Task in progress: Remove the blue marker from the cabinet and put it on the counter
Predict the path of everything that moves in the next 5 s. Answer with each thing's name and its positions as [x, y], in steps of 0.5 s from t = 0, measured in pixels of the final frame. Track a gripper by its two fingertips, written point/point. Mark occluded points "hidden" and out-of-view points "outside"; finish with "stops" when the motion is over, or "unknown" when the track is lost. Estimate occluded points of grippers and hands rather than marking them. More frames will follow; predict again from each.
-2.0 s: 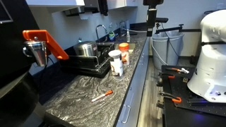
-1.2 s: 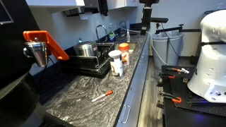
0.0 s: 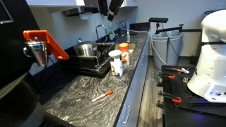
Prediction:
gripper: [114, 14]/[109, 20] [113, 14]/[108, 19] [95, 6]/[88, 9] outside outside outside outside outside outside outside outside

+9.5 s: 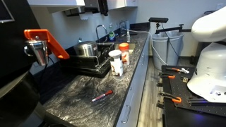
blue marker: hidden hidden hidden hidden [30, 3] [35, 18] hidden hidden hidden [89, 28] [97, 36]
gripper: outside outside outside outside outside outside [20, 22]/[17, 22] [39, 30]/[36, 30] [70, 21]/[68, 21] [76, 22]/[74, 22] [87, 33]/[85, 34]

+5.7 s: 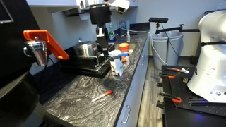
blue marker: [115, 55] [114, 64] [110, 72] [109, 78] [107, 88] [108, 97] [108, 101] [107, 100] [106, 100] [106, 101] [106, 103]
gripper: [106, 54]/[106, 55] [105, 64]/[105, 65] [101, 71]/[101, 73] [101, 76]/[100, 78] [98, 88]/[98, 89] [100, 95]/[99, 97] [103, 100]/[102, 102] [100, 98]/[100, 100] [100, 98]/[100, 99] [100, 98]/[99, 101] [100, 93]/[95, 105]

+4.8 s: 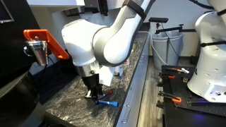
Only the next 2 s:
gripper: [100, 95]/[97, 104] [98, 89]/[92, 104] [108, 77]/[104, 91] [126, 63]/[126, 75] [144, 57]/[146, 68]

